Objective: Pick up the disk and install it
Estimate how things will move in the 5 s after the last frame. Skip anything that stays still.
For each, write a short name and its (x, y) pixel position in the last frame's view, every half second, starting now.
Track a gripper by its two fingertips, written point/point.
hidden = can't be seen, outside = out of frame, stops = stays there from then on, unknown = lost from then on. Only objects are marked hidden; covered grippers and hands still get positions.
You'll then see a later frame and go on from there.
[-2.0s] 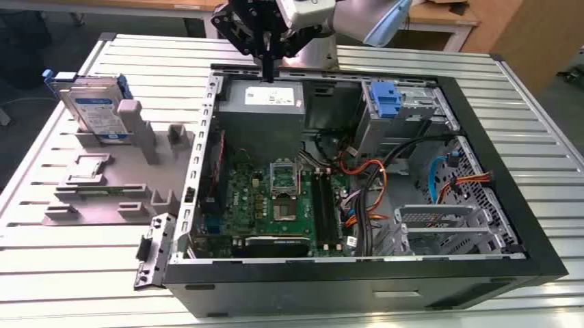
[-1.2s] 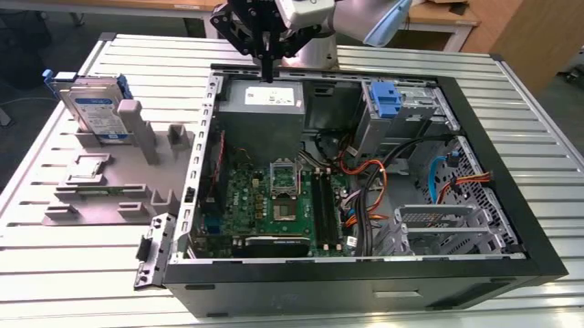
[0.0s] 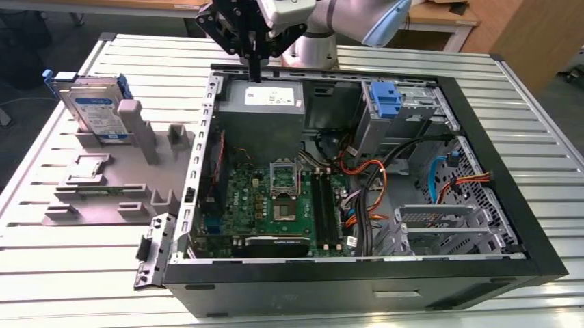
black robot gripper: (253, 82)/(258, 82) (252, 82)/(258, 82) (251, 82)/(256, 82) (248, 82)/(254, 82) (235, 82)/(241, 82) (223, 81)/(228, 81) (220, 81)/(226, 81) (214, 81)/(220, 81) (209, 81)/(214, 81) (207, 81)/(212, 81) (203, 81)/(208, 81)

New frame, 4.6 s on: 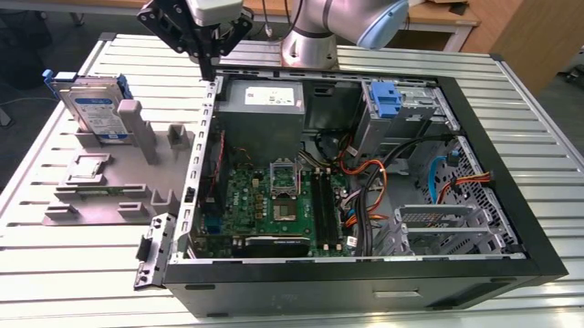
black robot gripper: (206, 81)/(212, 81) (202, 81)/(208, 81) (198, 81)/(203, 81) (194, 80)/(199, 80) (190, 80)/(195, 80) (189, 80)/(194, 80) (188, 80)/(193, 80) (187, 80)/(192, 80) stops

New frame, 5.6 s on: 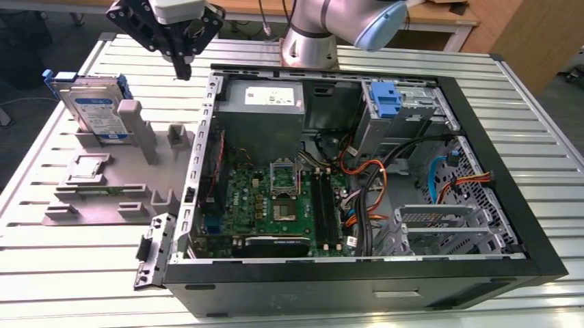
black robot gripper: (181, 80)/(186, 80) (179, 80)/(185, 80) (178, 80)/(184, 80) (177, 80)/(182, 80) (176, 80)/(181, 80) (175, 80)/(180, 80) (173, 79)/(179, 79) (172, 79)/(178, 79) stops

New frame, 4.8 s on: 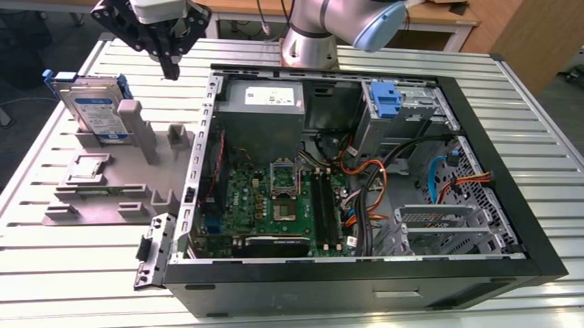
black robot gripper: (169, 79)/(174, 79) (168, 79)/(173, 79) (166, 79)/(172, 79) (165, 79)/(171, 79) (164, 79)/(170, 79) (163, 79)/(168, 79) (162, 79)/(167, 79) (161, 79)/(166, 79) stops

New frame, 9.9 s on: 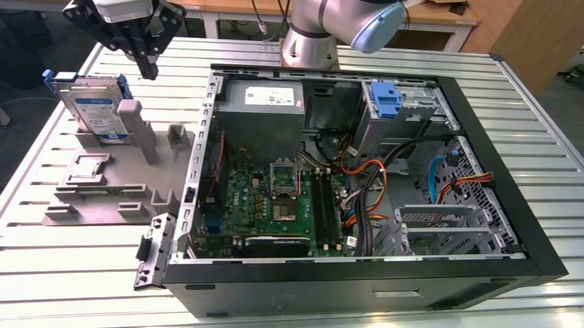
black robot gripper: (147, 79)/(152, 79) (146, 79)/(151, 79) (145, 79)/(150, 79) (144, 79)/(150, 79) (141, 79)/(146, 79) (138, 79)/(143, 79) (135, 79)/(141, 79) (132, 79)/(138, 79) (130, 78)/(137, 78) (130, 78)/(137, 78) (125, 78)/(132, 78)

